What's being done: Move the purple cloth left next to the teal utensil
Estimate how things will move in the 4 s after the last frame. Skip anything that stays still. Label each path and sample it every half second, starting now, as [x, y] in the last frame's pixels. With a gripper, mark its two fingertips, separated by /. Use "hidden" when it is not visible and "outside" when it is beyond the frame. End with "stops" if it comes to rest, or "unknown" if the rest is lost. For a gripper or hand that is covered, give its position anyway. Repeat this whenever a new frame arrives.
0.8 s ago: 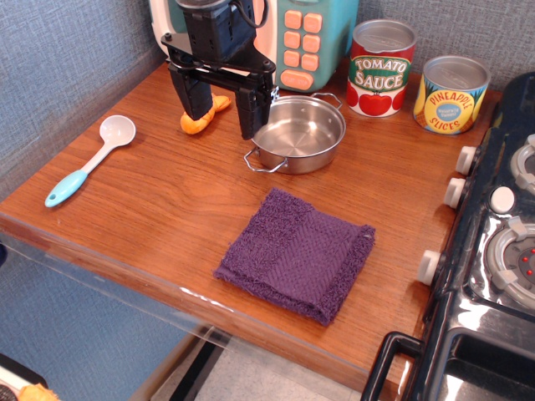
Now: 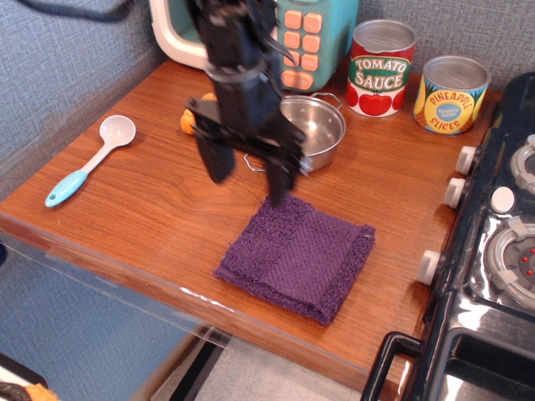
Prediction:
purple cloth: [296, 254] [296, 254] [296, 254] [296, 254] [273, 244] [213, 227] [175, 225] stops
black robot gripper: [220, 180]/[278, 203] [238, 222]/[297, 249] [251, 249]/[309, 278] [256, 253]/[309, 281] [233, 244]/[285, 272] [172, 226]/[223, 250] [130, 205]/[179, 226] [129, 173]/[177, 193] [120, 145]/[171, 163]

